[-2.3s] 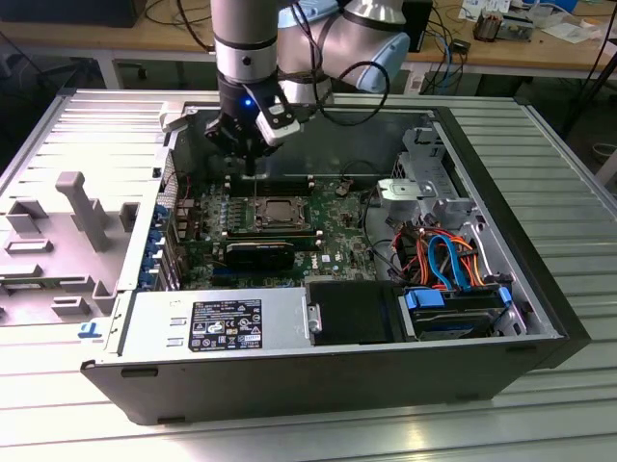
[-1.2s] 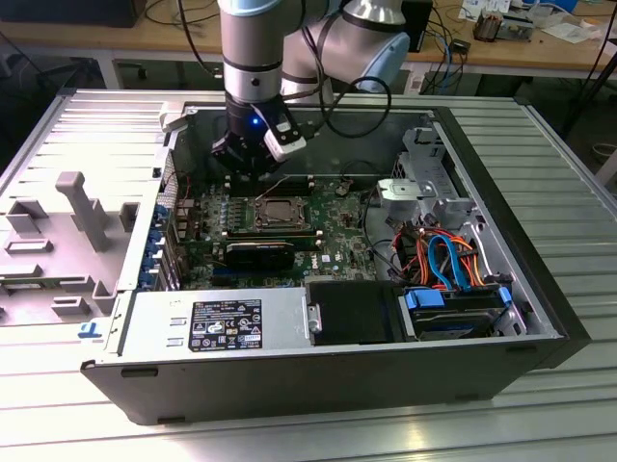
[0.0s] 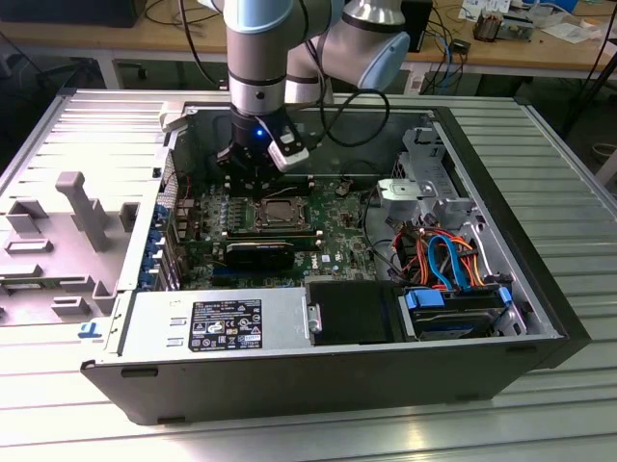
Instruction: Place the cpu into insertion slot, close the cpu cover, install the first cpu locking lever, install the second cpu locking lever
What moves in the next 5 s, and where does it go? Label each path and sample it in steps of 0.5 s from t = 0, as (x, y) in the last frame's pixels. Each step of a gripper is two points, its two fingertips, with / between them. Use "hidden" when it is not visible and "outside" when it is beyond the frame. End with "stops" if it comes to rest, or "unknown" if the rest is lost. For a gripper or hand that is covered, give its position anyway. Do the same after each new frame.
gripper: (258, 197)/(258, 197) (262, 198)/(261, 198) (267, 198)/(266, 198) (274, 198)/(274, 198) (279, 198)/(279, 198) (285, 197)/(285, 197) (289, 195)/(289, 195) (290, 192)/(289, 192) (290, 188)/(289, 188) (290, 195)/(290, 195) (291, 201)/(290, 201)

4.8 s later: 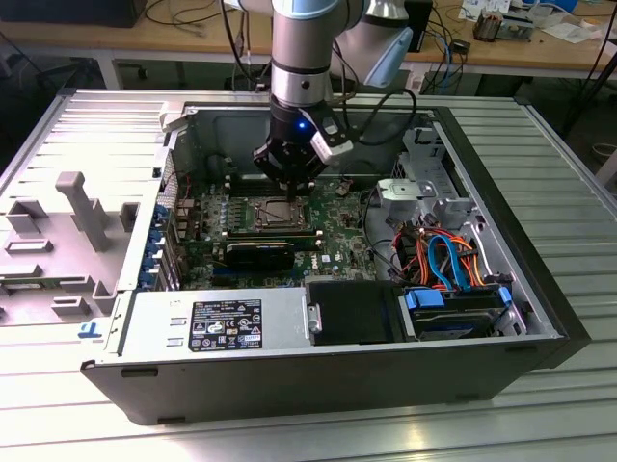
gripper: (291, 198)/(290, 198) (291, 205)/(291, 205) (291, 208)/(291, 208) (291, 207)/(290, 207) (291, 204)/(290, 204) (291, 204)/(290, 204) (291, 204)/(290, 204) (291, 204)/(290, 204) (293, 209)/(293, 209) (294, 215)/(294, 215) (297, 219)/(297, 219)

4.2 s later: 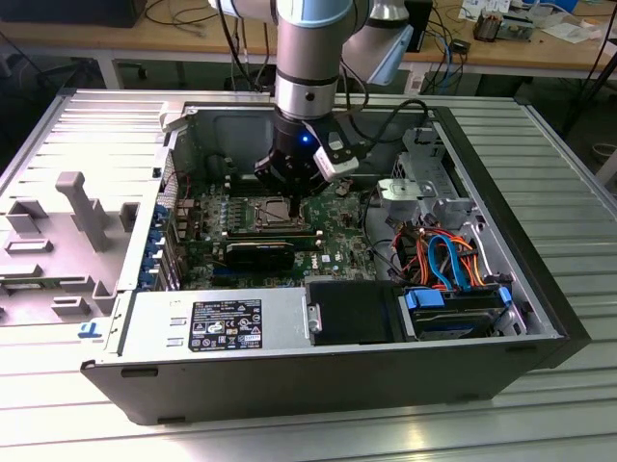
gripper: (294, 212)/(293, 212) (295, 217)/(294, 217) (298, 221)/(297, 221) (296, 223)/(295, 223) (290, 226)/(290, 226) (288, 228)/(287, 228) (292, 229)/(292, 229) (298, 228)/(297, 228) (295, 222)/(294, 222) (289, 220)/(289, 220) (287, 219)/(286, 219)

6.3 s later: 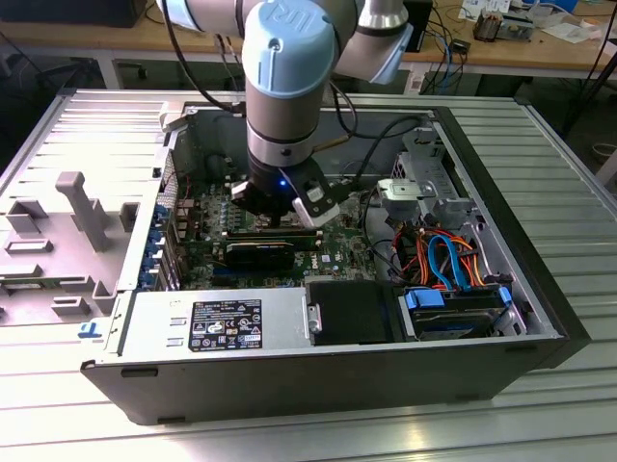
gripper: (275, 221)/(275, 221) (266, 221)/(265, 221) (256, 223)/(256, 223) (255, 225)/(255, 225) stops

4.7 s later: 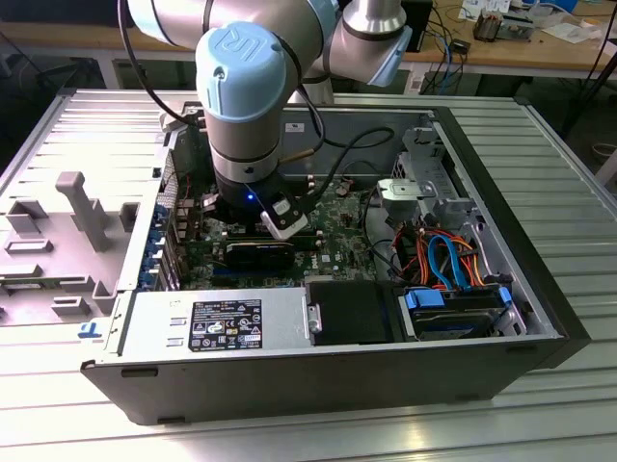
gripper: (251, 227)/(251, 227) (251, 226)/(250, 226) (251, 226)/(250, 226) (252, 227)/(252, 227) (253, 226)/(252, 226) (254, 223)/(254, 223) (262, 221)/(261, 221) (266, 210)/(266, 210) (267, 210)/(267, 210) (270, 214)/(269, 214) (274, 216)/(274, 216)

